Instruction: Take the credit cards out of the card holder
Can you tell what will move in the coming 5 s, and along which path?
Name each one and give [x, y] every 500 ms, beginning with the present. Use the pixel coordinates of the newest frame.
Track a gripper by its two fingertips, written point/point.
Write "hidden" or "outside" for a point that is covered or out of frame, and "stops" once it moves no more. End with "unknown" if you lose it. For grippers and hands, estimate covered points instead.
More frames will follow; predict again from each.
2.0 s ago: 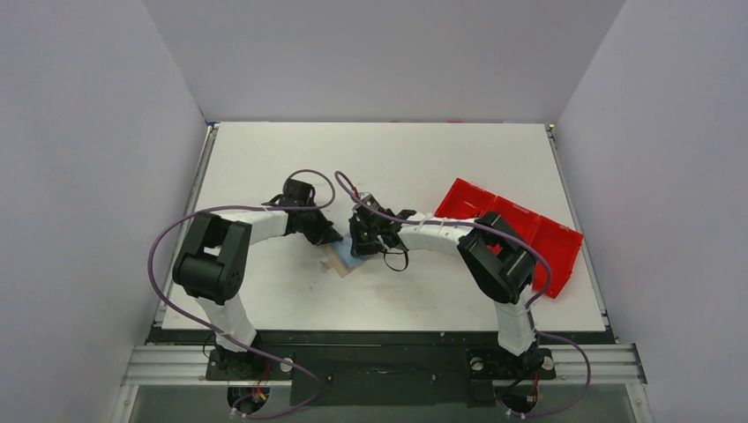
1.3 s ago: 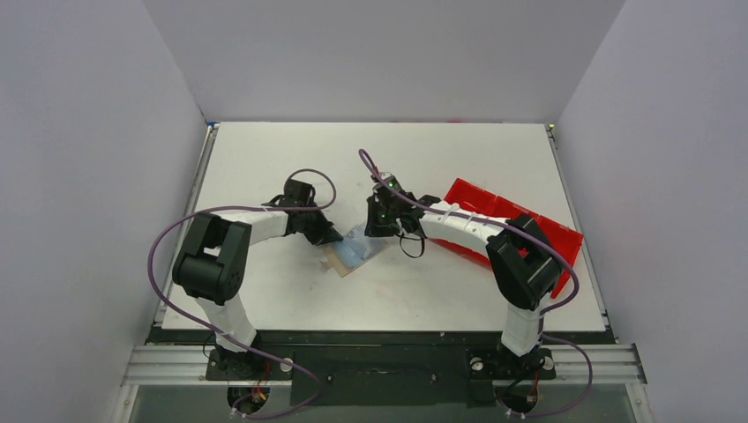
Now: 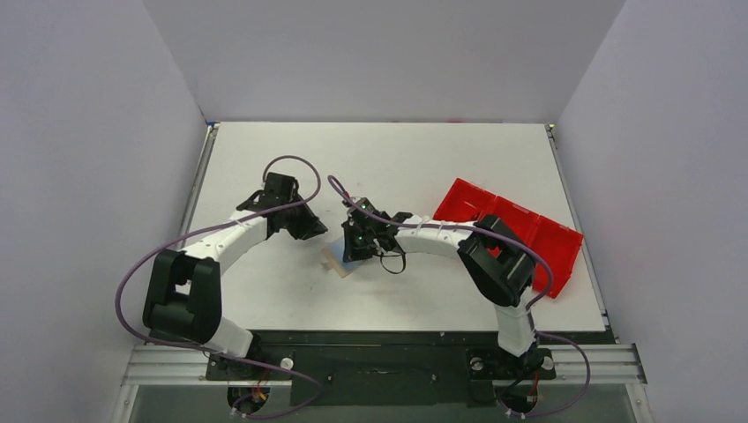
robot's left gripper: [325, 230]/[326, 229] [341, 245]/[341, 244] [341, 248]/[341, 248] [338, 244]/[338, 244] [341, 245]/[342, 245] [344, 249]/[345, 248] [348, 247]/[349, 246] [349, 247]/[349, 247] [348, 248]/[348, 248] [346, 250]/[346, 250] [342, 252]/[342, 252]
robot's right gripper: [344, 259]/[344, 259] [342, 262]/[342, 262] [367, 233]/[373, 232] [374, 243]/[380, 243] [372, 248]/[372, 248] [370, 250]/[370, 250] [369, 249]/[369, 249] [368, 248]/[368, 248] stops

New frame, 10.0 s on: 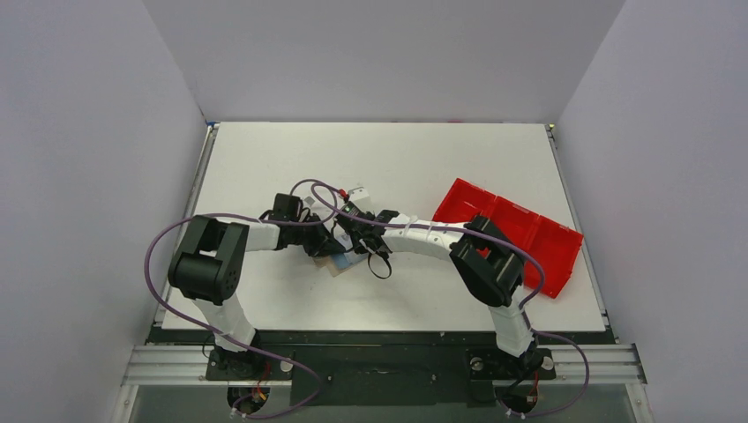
silver-white credit card: [352, 245] [351, 247] [346, 248] [341, 251] [334, 253] [332, 250] [334, 243] [344, 225] [364, 215] [369, 212] [378, 211]
robot's left gripper: [345, 250]/[345, 250] [342, 251]/[342, 251] [337, 253]/[337, 253] [331, 254]/[331, 254] [324, 255]/[324, 255] [324, 251]/[324, 251] [326, 243]/[326, 243] [336, 225]/[336, 225] [355, 215]/[355, 215] [357, 220]/[358, 219] [355, 234]/[359, 230]
robot's right gripper: [364, 244]/[364, 244] [363, 243]/[363, 243] [363, 243]/[363, 243] [363, 243]/[363, 243] [363, 243]/[363, 243] [366, 238]/[380, 236] [366, 216]/[384, 216] [363, 225]/[379, 228] [359, 215]/[367, 219] [369, 214]/[369, 214] [377, 215]/[377, 215]

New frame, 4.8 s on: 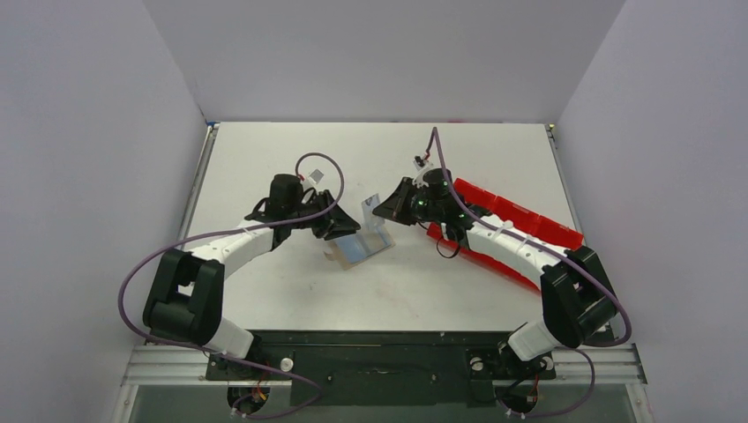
silver-white credit card: [373, 210] [389, 213] hidden hidden [494, 240] [494, 241] [493, 243] hidden hidden hidden hidden
robot's left gripper: [356, 230]/[359, 226] [353, 233]/[359, 228] [354, 235]/[360, 229] [356, 238]/[362, 233] [356, 239]/[363, 233] [356, 239]/[363, 233] [355, 238]/[362, 232] [340, 241]/[349, 236] [339, 245]/[339, 244] stops
robot's right gripper: [373, 211]/[373, 211] [388, 214]/[388, 214] [451, 206]/[451, 206] [514, 231]/[514, 231] [509, 232]/[509, 232] [500, 226]/[503, 227] [474, 204]/[492, 213] [410, 205]/[424, 207] [379, 231]/[379, 231] [375, 238]/[375, 238] [373, 239]/[373, 239]

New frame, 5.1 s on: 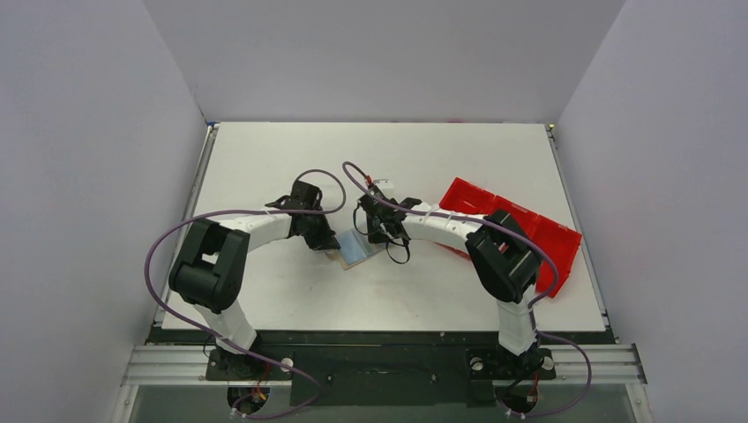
robot's left gripper: [339, 246]/[339, 246] [339, 246]/[339, 246] [339, 246]/[339, 246] [339, 246]/[339, 246] [339, 244]/[340, 244] [350, 230]/[350, 230] stops
robot's right gripper: [373, 238]/[373, 238] [375, 238]/[375, 238] [375, 236]/[375, 236] [364, 246]/[364, 246] [356, 248]/[356, 248] [355, 247]/[355, 247] [356, 246]/[356, 246] [373, 221]/[379, 222] [371, 229]/[373, 230] [371, 240]/[374, 241] [373, 239]/[376, 240]

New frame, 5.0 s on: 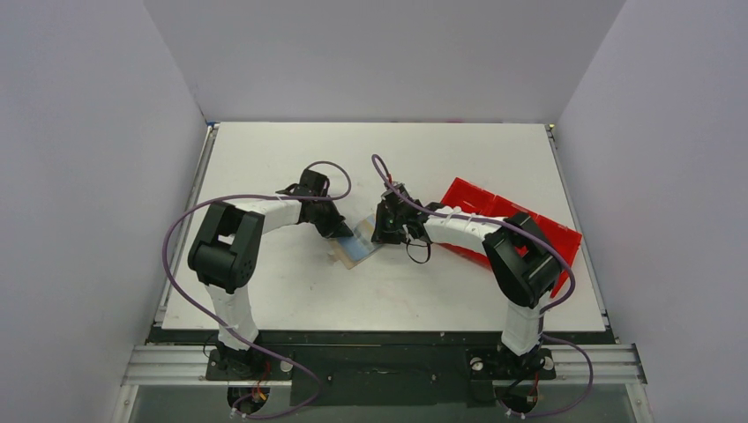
robot's left gripper: [351, 233]/[351, 233] [351, 233]/[351, 233] [351, 233]/[351, 233] [339, 234]/[341, 232] [316, 235]/[320, 232] [314, 232]/[318, 229] [319, 231]/[323, 229] [338, 236]/[342, 233] [342, 245]/[345, 242] stops
robot's right gripper: [373, 239]/[376, 239] [375, 239]/[378, 239] [371, 243]/[373, 243] [366, 245]/[366, 245] [343, 249]/[343, 249] [332, 259]/[340, 257] [329, 258]/[343, 255] [353, 231]/[359, 230] [366, 243]/[367, 243] [364, 241]/[364, 241] [359, 243]/[359, 243]

